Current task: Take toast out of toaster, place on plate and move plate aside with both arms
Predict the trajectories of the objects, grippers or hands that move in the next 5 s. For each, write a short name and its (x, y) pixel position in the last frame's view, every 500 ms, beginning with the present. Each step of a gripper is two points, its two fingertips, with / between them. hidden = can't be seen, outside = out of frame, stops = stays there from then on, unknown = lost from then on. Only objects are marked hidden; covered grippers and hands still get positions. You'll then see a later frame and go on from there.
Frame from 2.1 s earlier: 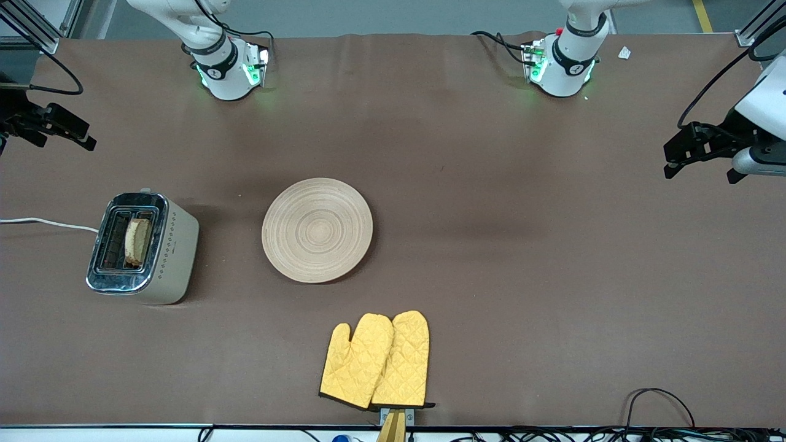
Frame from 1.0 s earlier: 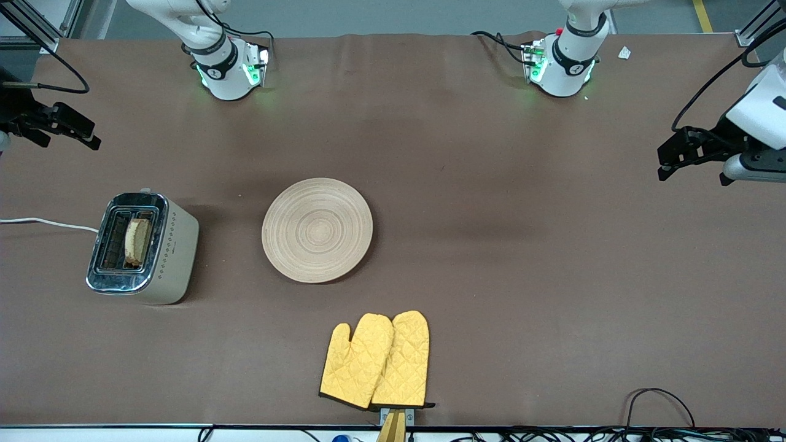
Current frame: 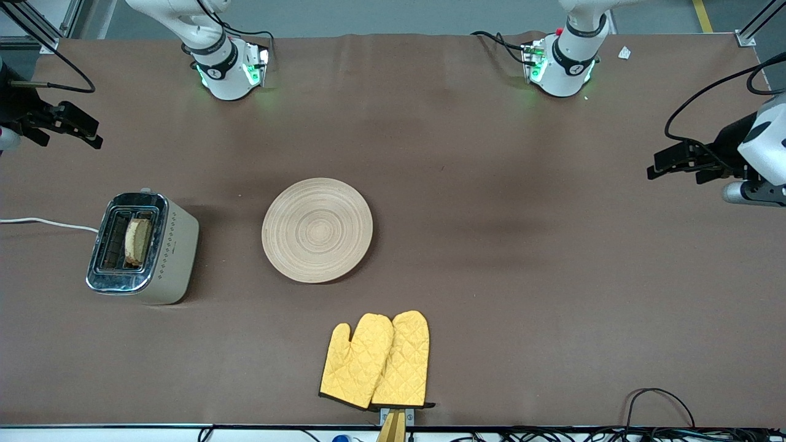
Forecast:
slice of toast: (138, 241) (138, 241) (138, 241) (138, 241) (138, 241) (137, 241) (135, 241) (198, 232) (290, 219) (304, 207) (310, 197)
robot's left gripper: (649, 174)/(693, 179) (598, 149)/(631, 160) (560, 185)/(580, 196) (497, 232)/(516, 236) (454, 246)/(471, 249) (407, 238)/(422, 243) (381, 235)/(398, 240) (373, 234)/(390, 240) (370, 235)/(388, 240) (356, 232)/(375, 238) (354, 233)/(371, 238)
robot's right gripper: (49, 142)/(98, 144) (51, 142)/(100, 144) (49, 147)/(98, 150) (87, 189)/(127, 193) (123, 220)/(156, 223) (139, 230)/(145, 231) (126, 226)/(131, 227) (210, 221)/(214, 221) (292, 197)/(296, 197) (302, 196)/(316, 197) (281, 200)/(311, 201)

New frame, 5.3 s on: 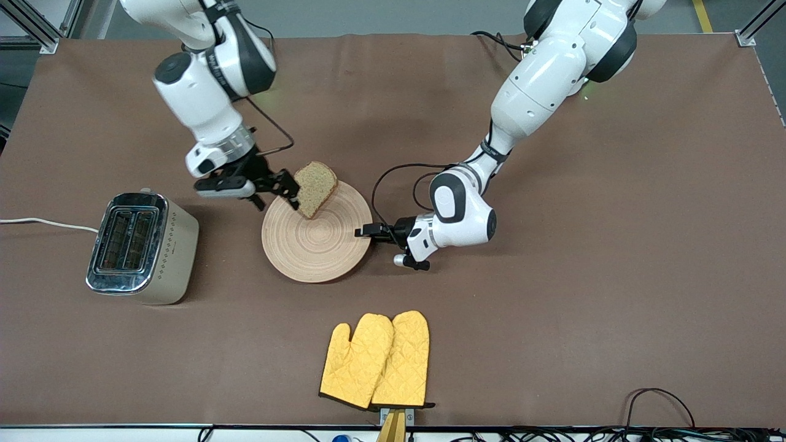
slice of toast: (314, 189) (321, 197) (328, 206) (405, 204) (492, 224) (531, 224) (547, 225) stops
round wooden plate: (317, 230) (331, 237) (346, 245) (422, 248) (516, 262) (558, 261) (575, 260) stops
robot's left gripper: (354, 233)/(369, 237) (357, 235)/(359, 236) (384, 252)/(386, 253) (467, 260)/(468, 261) (565, 270)/(566, 271) (609, 266)/(609, 266) (631, 262)/(631, 265) (668, 268)/(684, 281) (664, 246)/(705, 257) (661, 193)/(713, 199) (656, 174)/(709, 178)
robot's right gripper: (264, 208)/(296, 207) (91, 208)/(130, 206) (1, 165)/(47, 165) (8, 145)/(52, 151) (34, 144)/(79, 149) (46, 141)/(92, 145) stops

